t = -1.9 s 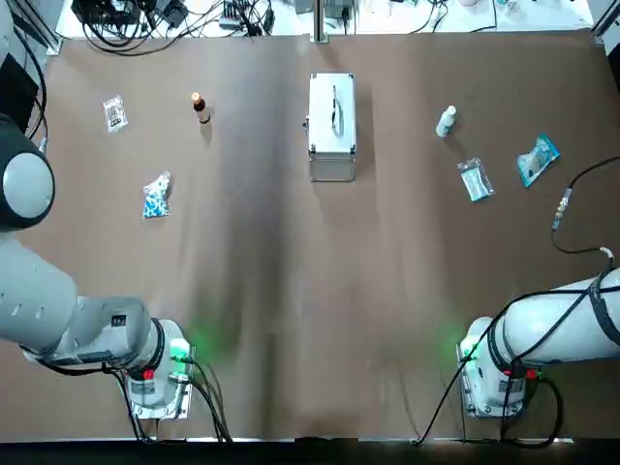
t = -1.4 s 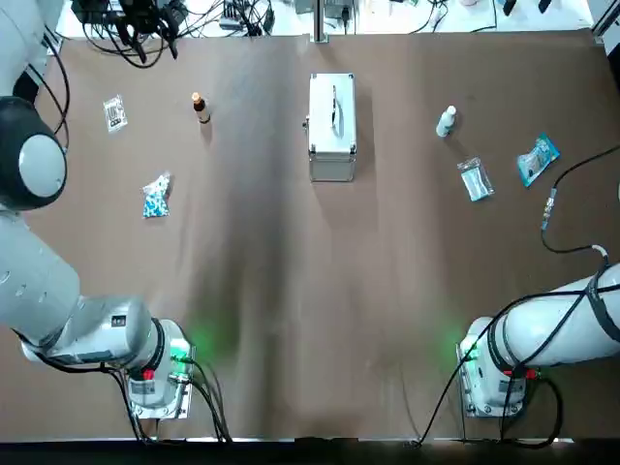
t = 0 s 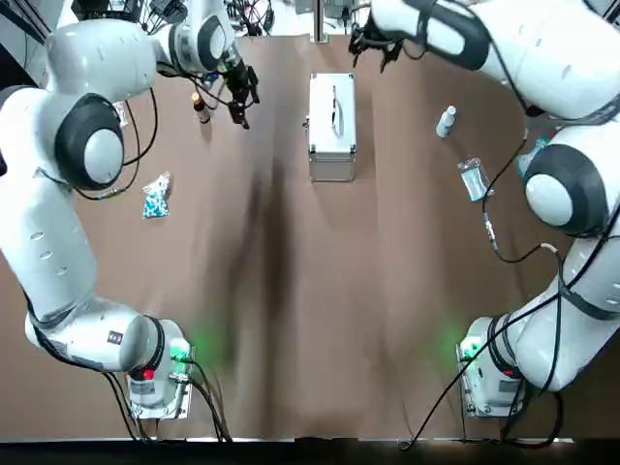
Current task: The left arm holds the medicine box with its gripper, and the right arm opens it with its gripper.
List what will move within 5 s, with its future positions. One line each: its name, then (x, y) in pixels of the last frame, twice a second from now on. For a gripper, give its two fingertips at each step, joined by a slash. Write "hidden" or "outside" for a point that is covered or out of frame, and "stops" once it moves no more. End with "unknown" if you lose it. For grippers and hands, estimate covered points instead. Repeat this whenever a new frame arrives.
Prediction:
left gripper: (246, 128)/(258, 103) (270, 127)/(272, 102) (289, 133)/(290, 108) (301, 137)/(302, 111) (305, 142)/(306, 116) (306, 140)/(307, 121) (306, 134)/(307, 126) stops
right gripper: (355, 67)/(382, 73) (339, 90)/(359, 94) (329, 98)/(346, 102) (327, 101)/(342, 105) (327, 104)/(339, 107) (327, 106)/(338, 108) (327, 107)/(337, 108) (329, 108)/(336, 110) (332, 109)/(336, 110) (337, 107)/(340, 108) (346, 103)/(349, 104)

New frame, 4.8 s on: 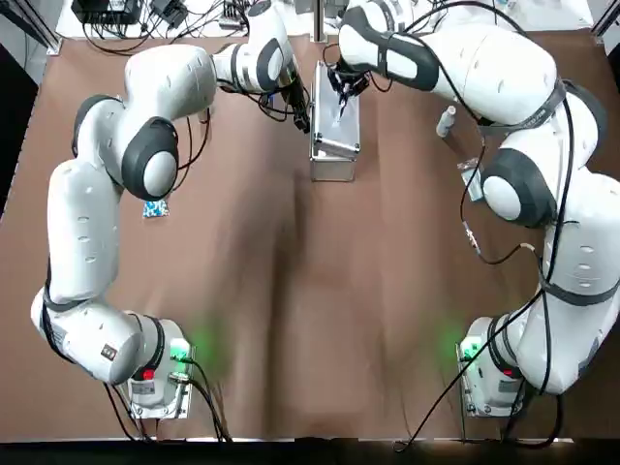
left gripper: (307, 133)/(308, 126) (307, 133)/(308, 126) (307, 133)/(308, 126) (307, 133)/(308, 126) (306, 133)/(307, 126) (306, 134)/(307, 126) (306, 135)/(307, 124) (294, 127)/(297, 112) (260, 102)/(267, 81) (226, 80)/(238, 54) (191, 66)/(210, 43)
right gripper: (341, 104)/(344, 105) (353, 101)/(356, 102) (366, 99)/(369, 99) (373, 99)/(377, 100) (380, 94)/(393, 101) (385, 91)/(407, 99) (402, 79)/(427, 87) (419, 67)/(445, 74) outside outside outside

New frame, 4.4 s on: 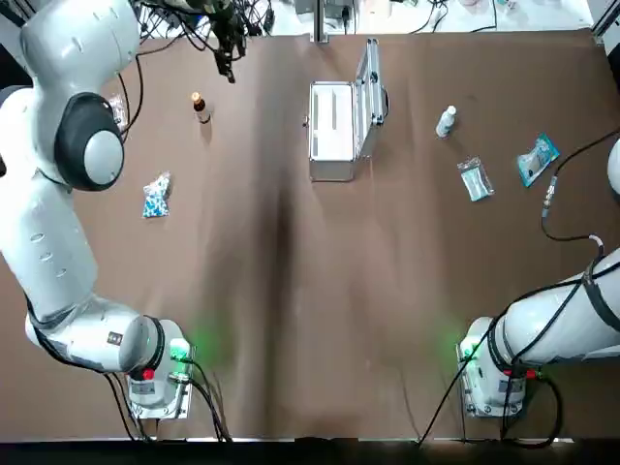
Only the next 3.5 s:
left gripper: (232, 82)/(243, 56) (198, 69)/(215, 45) (163, 55)/(188, 34) (145, 37)/(175, 26) outside outside outside outside

